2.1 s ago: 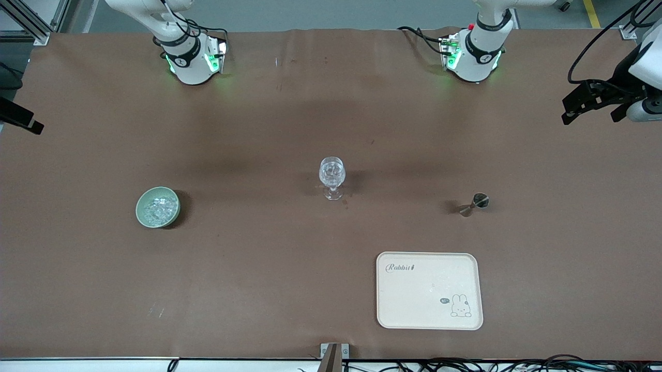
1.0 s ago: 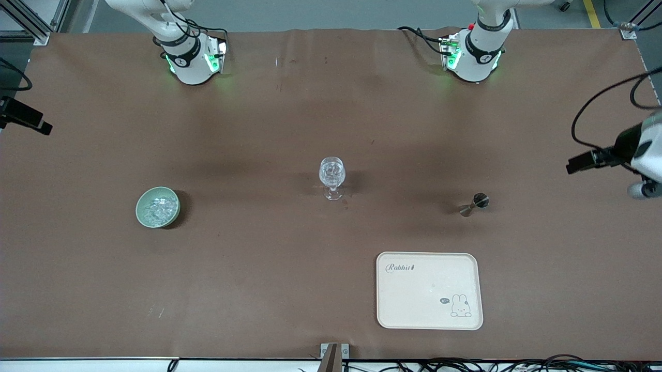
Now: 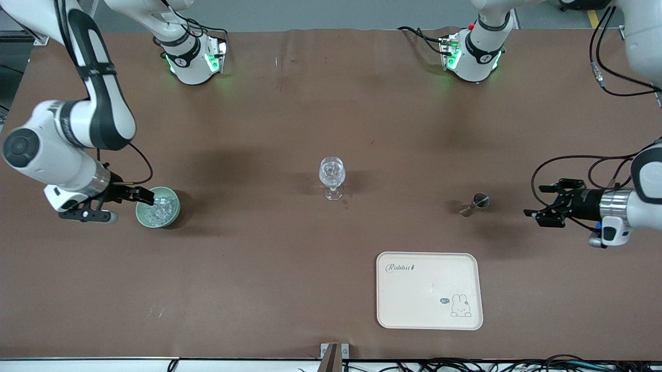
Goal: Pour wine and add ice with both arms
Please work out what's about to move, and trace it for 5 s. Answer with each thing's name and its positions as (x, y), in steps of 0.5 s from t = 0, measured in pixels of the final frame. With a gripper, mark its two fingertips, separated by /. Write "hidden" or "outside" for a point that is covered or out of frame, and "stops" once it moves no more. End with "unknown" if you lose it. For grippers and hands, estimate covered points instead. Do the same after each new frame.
metal jigger: (474, 205) (474, 205) (474, 205) (474, 205) (472, 205) (469, 205) (464, 205) (432, 199) (400, 192) (373, 173) (351, 163)
robot's left gripper: (524, 212)/(537, 190) (499, 225)/(505, 200) (482, 226)/(486, 204) (469, 222)/(474, 201) (466, 216)/(470, 199) (466, 210)/(467, 203) (457, 210)/(458, 204) (425, 208)/(427, 201) (391, 195)/(394, 187) (370, 178)/(373, 171) (357, 169)/(360, 162)
robot's right gripper: (121, 200)/(151, 202) (133, 202)/(160, 203) (146, 200)/(163, 200) (149, 200)/(163, 200) (151, 200)/(163, 200) (152, 200)/(163, 200) (154, 200)/(162, 200) (153, 199)/(161, 199) (109, 196)/(118, 197) (38, 145)/(49, 147) (27, 133)/(39, 134)

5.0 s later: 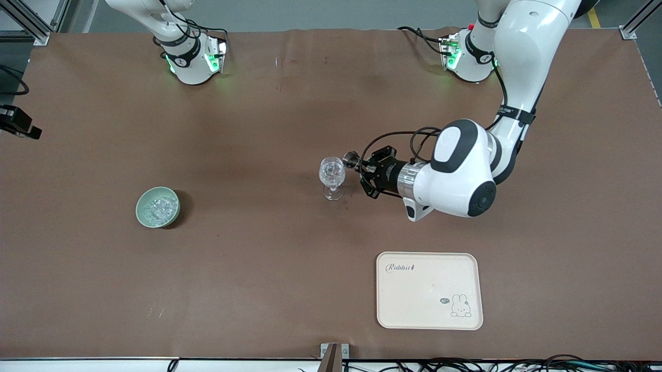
metal jigger: (351, 162) (347, 161) (342, 161) (339, 160) (338, 159) (337, 158) (347, 166) (392, 207) (432, 244) (460, 274) (462, 277)
clear ice cube: hidden hidden hidden hidden hidden hidden hidden hidden hidden (285, 143) (333, 164)
robot's left gripper: (357, 169)/(360, 162) (358, 167)/(360, 160) (351, 164)/(354, 157) (352, 167)/(354, 160) (353, 170)/(355, 163) (353, 170)/(355, 163) (345, 166)/(348, 159) (380, 203)/(382, 195) (436, 262)/(434, 254) (455, 282)/(452, 275) (457, 284)/(453, 278)
robot's right gripper: (27, 133)/(39, 134) (28, 134)/(40, 135) (29, 134)/(41, 135) (29, 134)/(41, 135) (29, 134)/(41, 135) (29, 134)/(41, 135) (29, 134)/(41, 135) (40, 133)/(52, 135) (166, 117)/(178, 119) (277, 141)/(287, 144) (318, 158)/(326, 162)

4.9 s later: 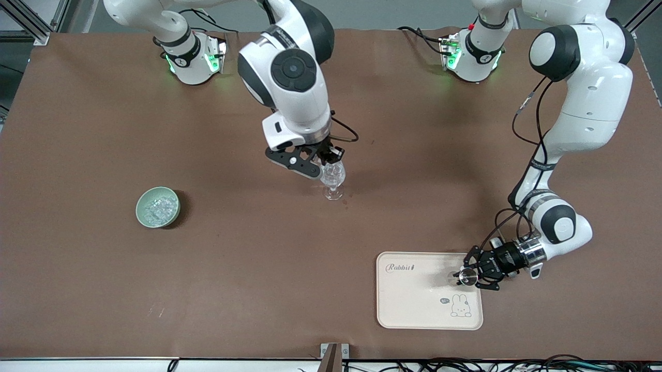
robot's left gripper: (457, 284)/(454, 278) (458, 287)/(451, 274) (474, 291)/(462, 261) (508, 276)/(505, 246) (505, 259)/(518, 234) (509, 218)/(545, 209) (537, 166)/(582, 163) (535, 123)/(579, 121) (536, 121)/(578, 118) (533, 130)/(573, 125) (532, 134)/(572, 129)
robot's right gripper: (316, 158)/(325, 161) (323, 157)/(332, 161) (328, 162)/(337, 166) (327, 162)/(336, 165) (328, 159)/(337, 163) (328, 159)/(336, 163) (327, 159)/(337, 163) (322, 157)/(341, 165) (286, 155)/(317, 171) (175, 161)/(213, 176) (48, 142)/(93, 153)

